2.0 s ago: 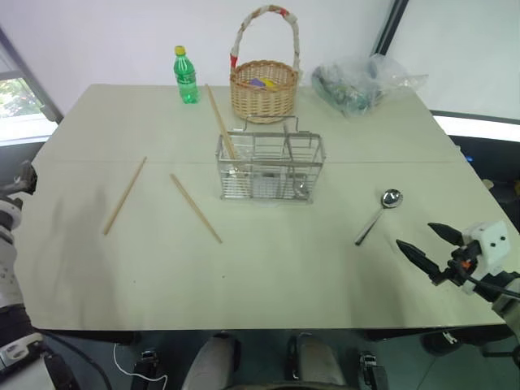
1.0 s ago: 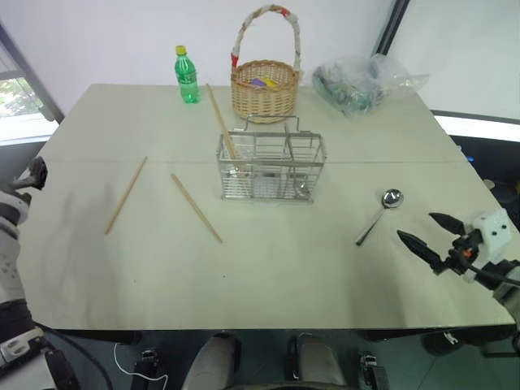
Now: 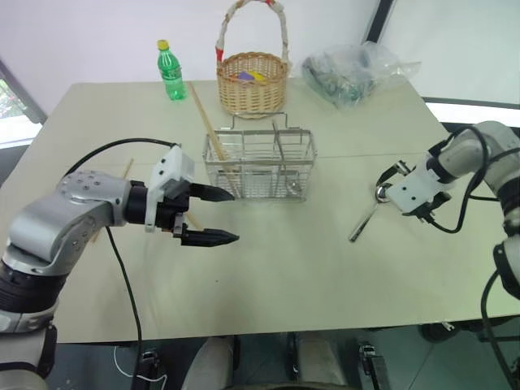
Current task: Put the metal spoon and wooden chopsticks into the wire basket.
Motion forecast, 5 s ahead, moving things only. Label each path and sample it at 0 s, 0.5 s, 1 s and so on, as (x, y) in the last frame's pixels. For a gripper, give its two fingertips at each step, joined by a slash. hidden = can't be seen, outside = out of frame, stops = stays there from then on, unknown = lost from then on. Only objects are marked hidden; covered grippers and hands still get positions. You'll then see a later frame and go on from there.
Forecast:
metal spoon: (372, 211) (367, 212) (361, 213) (341, 174) (300, 74) (286, 161) (286, 161) (284, 161) (287, 161) stops
wooden chopstick: (113, 200) (111, 201) (109, 201) (110, 200) (116, 197) (114, 197) (115, 197) (114, 198) (116, 197) (119, 197) (132, 144)
left gripper: (236, 197)/(240, 237) (236, 191)/(242, 230) (236, 185)/(245, 224) (233, 167)/(243, 206) (226, 146)/(237, 184) (223, 140)/(236, 178) (170, 89)/(200, 117) (82, 142)/(124, 146) (95, 179)/(139, 178) (112, 195)/(127, 194) (127, 140)/(134, 140)
right gripper: (375, 187)/(390, 213) (367, 197)/(377, 214) (358, 208)/(364, 216) (333, 176)/(333, 180) (297, 77)/(293, 83) (295, 114)/(279, 128) (327, 58)/(314, 90) (319, 173)/(321, 213) (319, 178)/(317, 215) (328, 170)/(323, 204) (334, 170)/(327, 202)

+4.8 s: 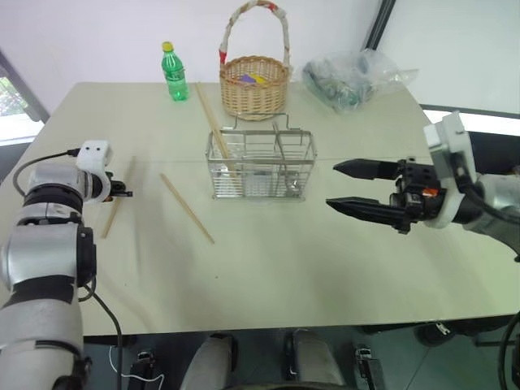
metal spoon: (285, 161) (292, 161) (292, 161) (291, 161) (293, 162) (295, 162) (296, 162) (298, 163) (300, 163) (298, 162) (292, 162)
wooden chopstick: (119, 197) (152, 65) (203, 50) (237, 108) (243, 128) (246, 129) (247, 129) (249, 130) (251, 129) (249, 128) (241, 129)
wooden chopstick: (187, 208) (193, 207) (193, 207) (193, 207) (195, 206) (196, 207) (193, 207) (190, 208) (157, 124) (188, 61) (232, 85)
left gripper: (115, 196)/(123, 196) (145, 56)/(151, 56) (200, 37)/(205, 38) (227, 68)/(242, 70) (174, 56)/(208, 57) (123, 74)/(165, 80) (146, 121)/(173, 124) (169, 168)/(182, 168) (137, 93)/(144, 93) (171, 12)/(177, 13) (219, 27)/(228, 35)
right gripper: (332, 167)/(326, 201) (338, 173)/(329, 205) (343, 172)/(331, 202) (345, 165)/(333, 193) (347, 160)/(334, 188) (344, 160)/(331, 188) (339, 167)/(326, 195) (333, 173)/(321, 201) (331, 172)/(318, 200) (332, 168)/(319, 195) (341, 163)/(327, 191)

